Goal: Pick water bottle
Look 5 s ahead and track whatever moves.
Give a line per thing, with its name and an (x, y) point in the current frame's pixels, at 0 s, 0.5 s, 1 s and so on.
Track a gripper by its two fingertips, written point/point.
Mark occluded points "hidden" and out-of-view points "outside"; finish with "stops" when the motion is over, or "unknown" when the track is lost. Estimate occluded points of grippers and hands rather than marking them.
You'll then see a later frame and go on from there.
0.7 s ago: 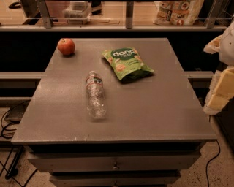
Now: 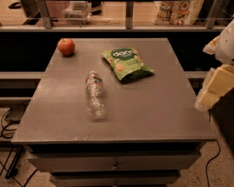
clear plastic water bottle: (96, 96) (96, 96) (96, 96) (96, 96) (96, 96) (96, 96) (96, 96) (96, 96) (96, 96) (96, 94) (98, 90)
robot gripper with yellow fingers: (200, 107)/(205, 50) (175, 96)/(203, 49) (162, 89)/(200, 48) (150, 89)/(190, 49) (129, 94)/(167, 53) (110, 96)/(145, 57) (94, 97)/(127, 60) (88, 95)/(119, 61) (84, 94)/(113, 66) (84, 95)/(106, 74) (89, 95)/(99, 84)

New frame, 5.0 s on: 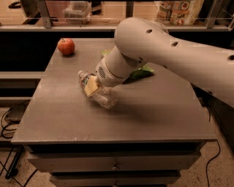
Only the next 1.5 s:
clear plastic water bottle: (98, 90) (99, 79) (105, 60) (116, 30)
robot gripper with yellow fingers: (89, 95)/(99, 84) (90, 84)/(100, 72) (97, 66)/(107, 54) (108, 41)/(118, 27)

